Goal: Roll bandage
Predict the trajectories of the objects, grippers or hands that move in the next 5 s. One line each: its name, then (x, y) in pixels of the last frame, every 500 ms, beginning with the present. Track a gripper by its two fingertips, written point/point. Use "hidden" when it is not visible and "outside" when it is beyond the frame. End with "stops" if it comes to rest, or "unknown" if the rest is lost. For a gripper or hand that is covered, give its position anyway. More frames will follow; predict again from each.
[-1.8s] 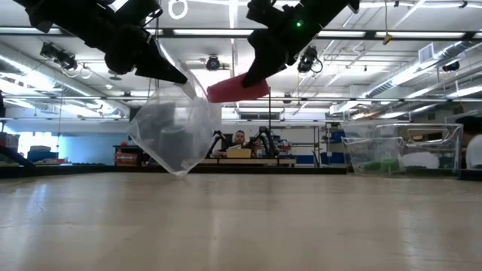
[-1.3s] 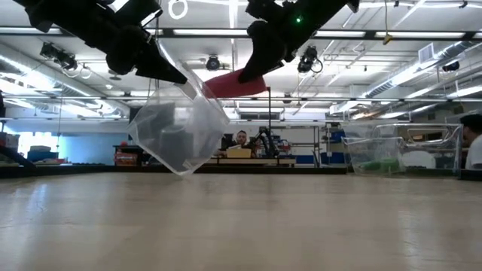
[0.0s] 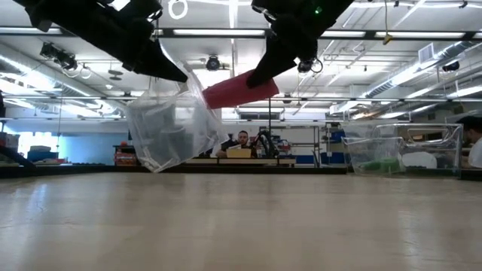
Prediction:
pink rolled bandage: (241, 90) (244, 89) (248, 89) (247, 88) (245, 87) (243, 87) (274, 124) (293, 162) (295, 169) stops
clear zip bag: (173, 117) (174, 119) (176, 120) (182, 123) (185, 121) (176, 112) (184, 122) (204, 110) (214, 87) (220, 62) (224, 45)
robot's left gripper: (186, 79)/(186, 79) (192, 68)/(192, 68) (187, 77)/(187, 77) (194, 82)/(194, 82) (196, 81)/(196, 81) (197, 77)/(197, 77) (193, 82)/(193, 82) (201, 62)/(201, 62) (204, 51)/(204, 51) (199, 17)/(199, 17) (196, 0)/(196, 0)
robot's right gripper: (249, 84)/(250, 83) (243, 81)/(244, 80) (256, 90)/(257, 88) (251, 78)/(254, 76) (251, 79)/(253, 78) (249, 78)/(251, 77) (280, 106)/(279, 105) (300, 158)/(300, 159) (297, 143)/(298, 146) (276, 75)/(283, 89) (274, 22)/(275, 38)

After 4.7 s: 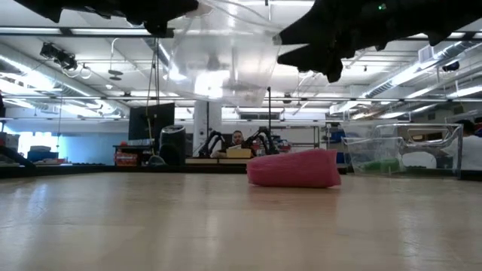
clear zip bag: (223, 53) (222, 43) (218, 38) (214, 38) (219, 39) (229, 40) (236, 41) (235, 46) (230, 48) (227, 48) (227, 45)
robot's left gripper: (197, 6)/(197, 6) outside outside outside outside outside outside (202, 0)/outside (201, 10)/(201, 10) (196, 3)/(196, 3) outside
robot's right gripper: (273, 42)/(277, 60) (274, 19)/(275, 36) outside/(284, 22) outside/(271, 7) outside outside outside outside (260, 9)/(260, 11) (274, 20)/(276, 32) (266, 19)/(266, 22)

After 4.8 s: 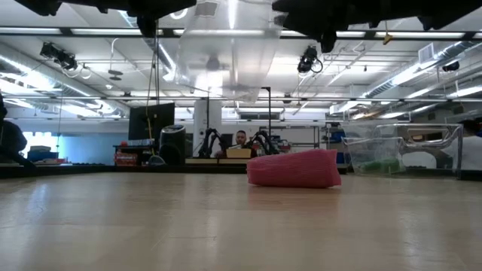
clear zip bag: (227, 45) (227, 44) (227, 42) (225, 38) (222, 37) (220, 39) (224, 37) (224, 36) (228, 41) (235, 69) (243, 100)
robot's left gripper: (195, 0)/(195, 0) (195, 0)/outside outside outside (209, 1)/(209, 1) outside outside (240, 3)/(240, 3) (258, 2)/(258, 2) (237, 24)/(237, 23) (224, 62)/(224, 62)
robot's right gripper: (272, 7)/(274, 20) (262, 12)/(262, 12) (264, 14)/(264, 14) (254, 15)/(254, 15) (244, 6)/(244, 6) (248, 20)/(248, 20) (249, 21)/(249, 21) (248, 16)/(248, 17) (248, 16)/(248, 16) (262, 55)/(261, 59) (268, 68)/(267, 73)

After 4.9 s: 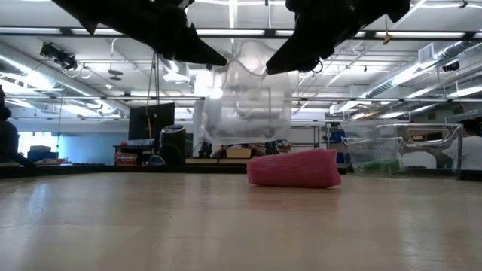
pink rolled bandage: (295, 169) (295, 169) (295, 169) (292, 159) (284, 131) (275, 97) (268, 84) (267, 84) (261, 87) (256, 80) (250, 75)
clear zip bag: (246, 98) (228, 109) (215, 120) (212, 122) (213, 122) (214, 121) (208, 120) (208, 115) (190, 94) (205, 108) (202, 103)
robot's left gripper: (225, 61)/(225, 61) (219, 63)/(219, 63) (206, 80)/(206, 80) (206, 80)/(206, 80) (207, 80)/(207, 80) (207, 80)/(207, 80) (210, 73)/(210, 73) (210, 73)/(210, 73) (218, 63)/(218, 63) (213, 74)/(214, 74) (217, 63)/(217, 63)
robot's right gripper: (267, 66)/(267, 71) (278, 87)/(279, 89) (295, 97)/(295, 105) (304, 177)/(306, 172) (291, 107)/(292, 106) (281, 84)/(282, 83) (279, 89)/(279, 88) (279, 89)/(278, 88) (273, 92)/(273, 92) (267, 85)/(267, 85) (262, 80)/(261, 81)

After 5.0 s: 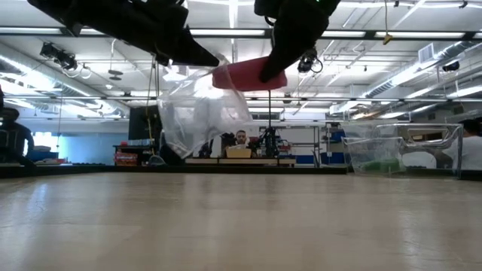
pink rolled bandage: (250, 75) (246, 79) (232, 65) (231, 72) (232, 85) (235, 87) (254, 73) (213, 107) (205, 125) (210, 136) (216, 145)
clear zip bag: (202, 103) (206, 87) (206, 74) (209, 70) (212, 68) (213, 64) (234, 56) (209, 87) (207, 105) (213, 116) (219, 125)
robot's left gripper: (217, 63)/(217, 63) (222, 54)/(222, 54) (226, 42)/(226, 42) (208, 34)/(208, 34) (196, 17)/(196, 17) (195, 14)/(195, 14) (197, 23)/(197, 23) (200, 49)/(200, 49) (201, 67)/(201, 67) (212, 84)/(212, 84) (217, 75)/(217, 75)
robot's right gripper: (262, 80)/(261, 81) (257, 83)/(258, 85) (241, 67)/(241, 68) (248, 65)/(248, 70) (270, 54)/(270, 61) (265, 51)/(265, 60) (262, 25)/(262, 26) (268, 9)/(268, 9) (261, 25)/(261, 31) (226, 59)/(228, 62) (221, 66)/(223, 69)

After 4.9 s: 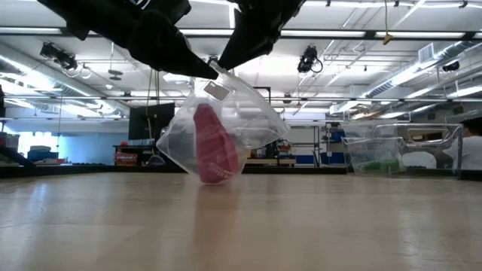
pink rolled bandage: (215, 145) (219, 145) (224, 145) (226, 143) (227, 141) (230, 138) (231, 138) (232, 138) (233, 138) (235, 136) (237, 136)
clear zip bag: (218, 125) (223, 124) (228, 124) (230, 121) (232, 119) (234, 117) (235, 117) (236, 116) (237, 116) stops
robot's left gripper: (216, 76)/(216, 76) (218, 72)/(218, 72) (218, 73)/(218, 73) (215, 73)/(215, 73) (217, 69)/(217, 69) (221, 60)/(221, 60) stops
robot's right gripper: (221, 66)/(224, 69) (224, 70)/(224, 71) (233, 75)/(233, 75) (241, 69)/(242, 71) (223, 55)/(225, 60) (224, 58)/(225, 59) (232, 63)/(232, 64) (248, 74)/(249, 75) (268, 85)/(268, 86) (290, 93)/(290, 93) (300, 96)/(300, 97)

